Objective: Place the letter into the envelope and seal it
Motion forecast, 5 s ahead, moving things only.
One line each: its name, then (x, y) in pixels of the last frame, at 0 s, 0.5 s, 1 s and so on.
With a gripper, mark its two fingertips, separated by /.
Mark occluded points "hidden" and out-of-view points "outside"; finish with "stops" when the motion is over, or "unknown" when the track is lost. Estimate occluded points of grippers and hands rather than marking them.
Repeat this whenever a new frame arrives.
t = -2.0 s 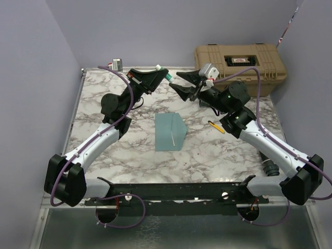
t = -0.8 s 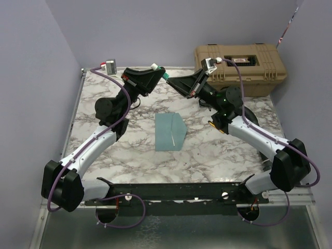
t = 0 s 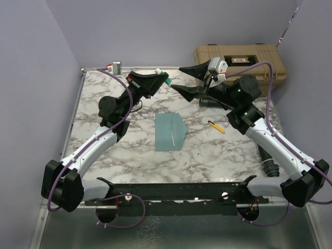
robot's left gripper: (167, 73)/(167, 73) (167, 73)/(167, 73) (166, 72)/(166, 72) (165, 72)/(166, 72) (165, 72)/(165, 72) (163, 70)/(162, 70) (164, 71)/(164, 70) (162, 70)/(162, 69) (162, 70)/(161, 69) (156, 73)/(154, 64) (161, 77)/(161, 76)
robot's right gripper: (172, 84)/(179, 69) (167, 83)/(170, 78) (167, 83)/(171, 75) (168, 81)/(168, 81) (167, 82)/(168, 79) (167, 81)/(176, 65) (159, 80)/(165, 69) (160, 77)/(164, 69) (161, 74)/(162, 73) (164, 79)/(165, 77) (165, 82)/(166, 80)

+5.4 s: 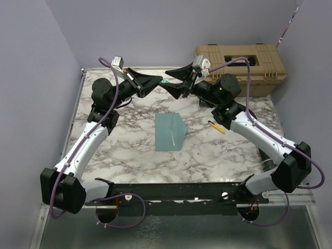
green and white glue stick: (161, 81) (163, 80) (163, 79) (163, 79) (163, 74) hidden hidden hidden hidden hidden hidden
robot's left gripper: (161, 77)/(161, 77) (161, 75)/(161, 75) (160, 75)/(160, 74) (159, 76)/(159, 76) (161, 85)/(157, 74) (153, 112)/(154, 111) (163, 142)/(163, 142) (166, 141)/(166, 141) (164, 137)/(164, 137) (164, 140)/(164, 140) (163, 141)/(163, 141)
robot's right gripper: (160, 83)/(165, 72) (157, 85)/(162, 73) (157, 82)/(159, 75) (157, 80)/(159, 76) (159, 75)/(161, 72) (171, 101)/(173, 100) (168, 131)/(170, 130) (169, 131)/(172, 130) (169, 129)/(172, 129) (167, 127)/(170, 126) (167, 124)/(170, 123)

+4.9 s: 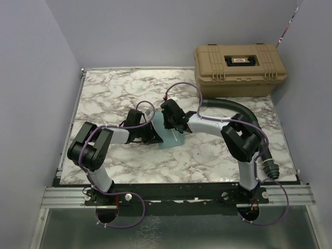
teal envelope: (170, 129) (172, 130) (172, 130) (173, 131) (174, 131) stops
robot's right gripper: (166, 123)/(169, 123) (170, 130)/(173, 129) (170, 128)/(172, 128) (171, 125)/(174, 124) (172, 133)/(174, 132) (173, 125)/(176, 125) (175, 134)/(178, 133) (174, 129)/(177, 128) (176, 130)/(178, 129) (177, 132)/(180, 131) (177, 121)/(179, 120)

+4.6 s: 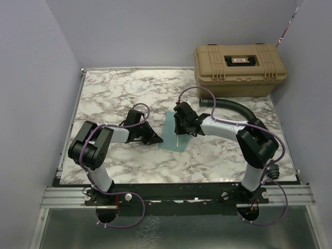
green and white glue stick: hidden hidden (189, 122) (208, 132) (210, 130) stops
robot's left gripper: (163, 140)/(163, 140) (163, 139)/(163, 139) (160, 131)/(167, 126) (157, 128)/(166, 122) (159, 131)/(169, 125) (167, 130)/(168, 129) (168, 134)/(168, 133) (168, 134)/(168, 134) (169, 133)/(169, 133) (174, 124)/(174, 124) (174, 130)/(174, 130)
robot's right gripper: (177, 131)/(180, 130) (177, 117)/(179, 117) (185, 120)/(187, 121) (204, 131)/(205, 133) (206, 127)/(209, 137) (206, 135)/(207, 136) (192, 134)/(193, 135) (180, 128)/(181, 129) (179, 129)/(180, 130) stops

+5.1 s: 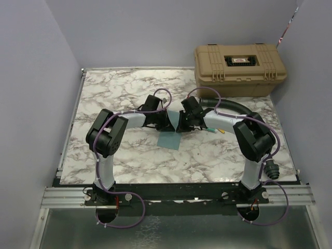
robot's left gripper: (174, 130)/(174, 130) (172, 131)/(172, 131) (171, 131)/(171, 131) (171, 131)/(171, 131) (171, 131)/(171, 131) (171, 131)/(171, 131) (169, 123)/(169, 123) (161, 131)/(161, 131) (165, 114)/(166, 114) (167, 120)/(167, 120) (167, 120)/(167, 120)
robot's right gripper: (177, 131)/(179, 131) (177, 129)/(179, 129) (171, 119)/(172, 119) (172, 124)/(173, 124) (180, 113)/(180, 113) (180, 113)/(181, 113) (180, 127)/(182, 127) (175, 122)/(176, 121) (171, 122)/(173, 121) (166, 130)/(167, 129) (166, 129)/(166, 129)

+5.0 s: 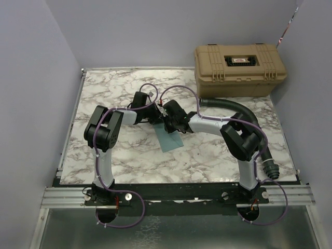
robot's right gripper: (166, 129)/(166, 129) (170, 131)/(170, 131) (172, 132)/(172, 132) (177, 134)/(177, 134) (175, 126)/(176, 126) (168, 126)/(169, 126) (168, 128)/(169, 128) (168, 131)/(170, 130) (172, 133)/(173, 133) (181, 140)/(181, 140) (200, 126)/(207, 126)

